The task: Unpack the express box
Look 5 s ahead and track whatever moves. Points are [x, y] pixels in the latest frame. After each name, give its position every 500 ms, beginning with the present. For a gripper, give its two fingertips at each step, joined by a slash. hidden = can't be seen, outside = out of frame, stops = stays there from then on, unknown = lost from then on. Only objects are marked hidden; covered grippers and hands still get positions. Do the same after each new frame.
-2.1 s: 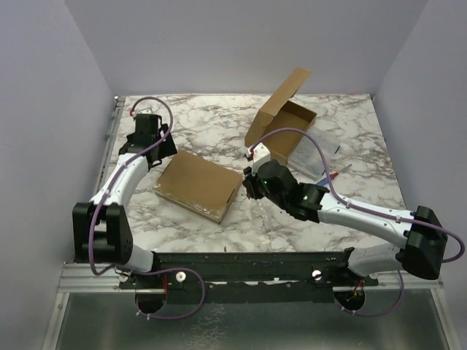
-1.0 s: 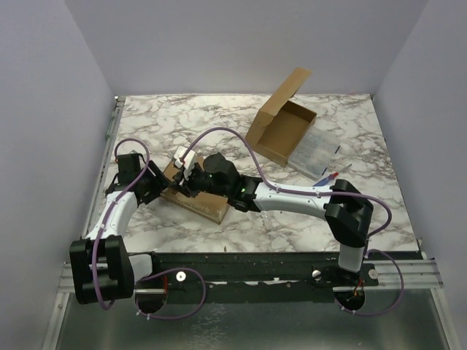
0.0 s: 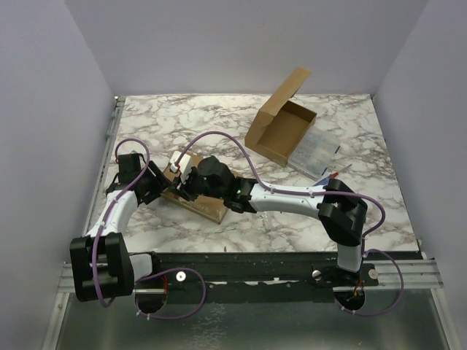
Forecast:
red and black utility knife: [179, 187] [177, 190] [189, 197] [201, 201] [207, 195] [230, 178] [260, 178] [278, 191] [289, 206] stops
left gripper: [169, 184]/[158, 195] [168, 184]/[158, 195] [168, 180]/[157, 192] [167, 179]/[156, 191] [169, 179]/[155, 191] [169, 171]/[152, 185] [177, 181]/[160, 195] [181, 184]/[163, 200] [184, 186]/[168, 204] [185, 183]/[170, 202] [185, 182]/[173, 200]
right gripper: [172, 185]/[180, 193] [172, 189]/[180, 197] [185, 195]/[192, 203] [197, 201]/[204, 208] [203, 195]/[210, 203] [225, 175]/[233, 183] [255, 174]/[263, 178] [270, 191]/[278, 185] [277, 208]/[287, 199] [241, 180]/[252, 173] [205, 152]/[217, 148]

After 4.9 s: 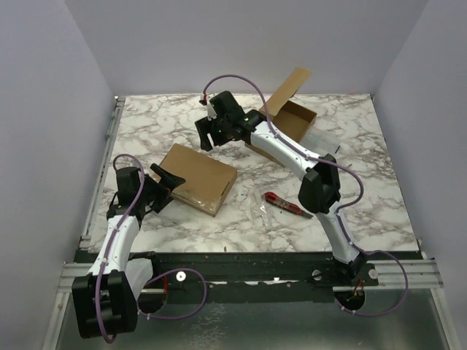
taped flat cardboard box: [198, 179] [198, 179] [198, 178] [200, 175] [200, 171] [201, 168] [202, 163] [207, 154] [214, 155] stops
cardboard box with hinged lid: [282, 122] [282, 122] [282, 122] [282, 122] [284, 120] [286, 118] stops
left gripper: [185, 181]/[172, 200] [188, 184]/[176, 203] [189, 184]/[177, 202] [191, 185]/[180, 204] [191, 183]/[183, 201] [194, 176]/[185, 193] [201, 166]/[189, 182] [202, 148]/[187, 164] [213, 152]/[197, 165] [209, 153]/[194, 163] [204, 150]/[193, 155]
right gripper: [205, 150]/[217, 146] [205, 159]/[215, 156] [208, 159]/[216, 155] [213, 155]/[219, 152] [216, 152]/[221, 150] [218, 151]/[223, 149] [221, 149]/[226, 147] [225, 174]/[231, 169] [228, 176]/[234, 170] [249, 183]/[258, 181] [269, 202]/[279, 196]

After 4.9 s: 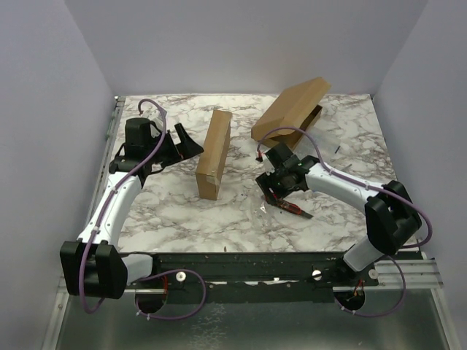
red and black utility knife: [287, 206] [287, 208] [295, 187] [270, 151] [265, 147] [259, 146] [254, 145] [251, 145] [252, 146] [251, 151] [253, 145]
left gripper: [204, 150]/[192, 156] [207, 147]/[196, 152] [235, 149]/[221, 160] [263, 159]/[246, 180] [267, 160]/[248, 182] [262, 159]/[247, 173] [257, 158]/[247, 166] [254, 158]/[245, 164] [256, 161]/[245, 166] [254, 165]/[244, 171] [218, 147]/[207, 159]
right gripper: [268, 201]/[279, 195] [273, 207]/[282, 200] [290, 179]/[298, 180] [268, 146]/[275, 153] [263, 141]/[270, 149] [254, 143]/[265, 153] [248, 143]/[262, 154] [251, 137]/[261, 148] [240, 145]/[253, 153] [237, 147]/[249, 154] [241, 142]/[250, 150]

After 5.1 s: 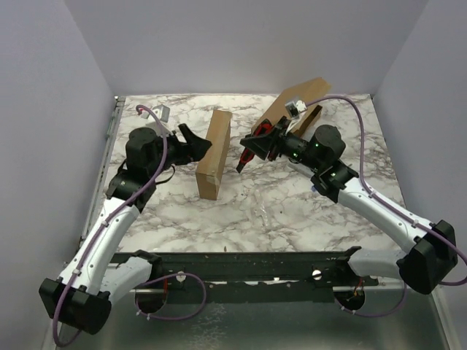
red and black utility knife: [253, 144] [216, 152] [208, 152] [207, 152] [207, 152] [208, 154] [208, 156] stops
left gripper: [212, 144]/[201, 157] [202, 165]/[191, 172] stops
right gripper: [242, 141]/[250, 149] [202, 153]/[212, 159] [193, 154]/[204, 160] [193, 153]/[204, 160] [193, 153]/[204, 161] [194, 155]/[205, 162] [195, 157]/[205, 164] stops

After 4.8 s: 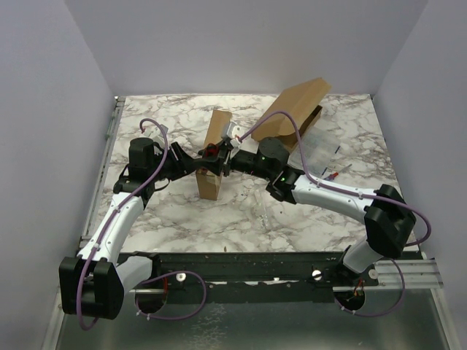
taped flat cardboard box: [214, 155] [214, 155] [214, 155] [213, 155] [211, 154] [210, 151] [214, 148] [220, 145] [220, 144] [223, 145] [226, 145]
red and black utility knife: [209, 157] [209, 157] [210, 159] [215, 162] [218, 163] [217, 159] [218, 156] stops
left gripper: [200, 164]/[192, 172] [200, 164]/[192, 172] [200, 164]/[192, 172] [201, 165]/[193, 172] [203, 165]/[195, 170] [205, 161]/[197, 166] [207, 154]/[198, 160] [208, 147]/[199, 153] [220, 136]/[210, 145] [231, 131]/[219, 138] [241, 128]/[227, 134]
right gripper: [196, 160]/[206, 166] [196, 159]/[206, 166] [196, 161]/[206, 167] [203, 162]/[206, 170] [207, 160]/[205, 169] [208, 155]/[205, 165] [209, 151]/[206, 160] stops

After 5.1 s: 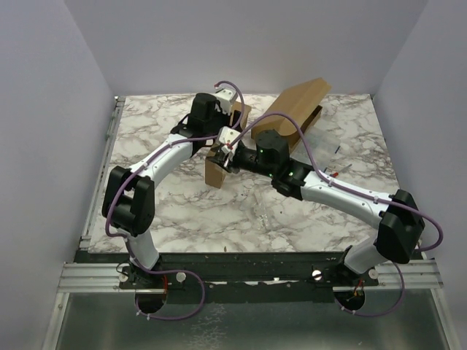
taped flat cardboard box: [228, 145] [232, 147] [232, 147] [225, 153] [215, 167] [215, 178] stops
red and black utility knife: [220, 157] [235, 160] [240, 160] [277, 136] [287, 125] [261, 137] [254, 138] [252, 137] [252, 137] [253, 137] [254, 140]
left gripper: [243, 129]/[228, 134] [246, 134]/[233, 141] [247, 136]/[233, 144] [240, 142]/[227, 152] [229, 159]/[217, 170] [233, 172]/[218, 188] [235, 175]/[218, 193] stops
right gripper: [212, 151]/[209, 160] [225, 152]/[220, 161] [229, 154]/[224, 162] [270, 127]/[262, 134] [283, 113]/[275, 117] [252, 129]/[257, 138] [245, 131]/[252, 140] [243, 131]/[250, 140] [243, 130]/[250, 140] [243, 131]/[251, 140] [244, 135]/[252, 144]

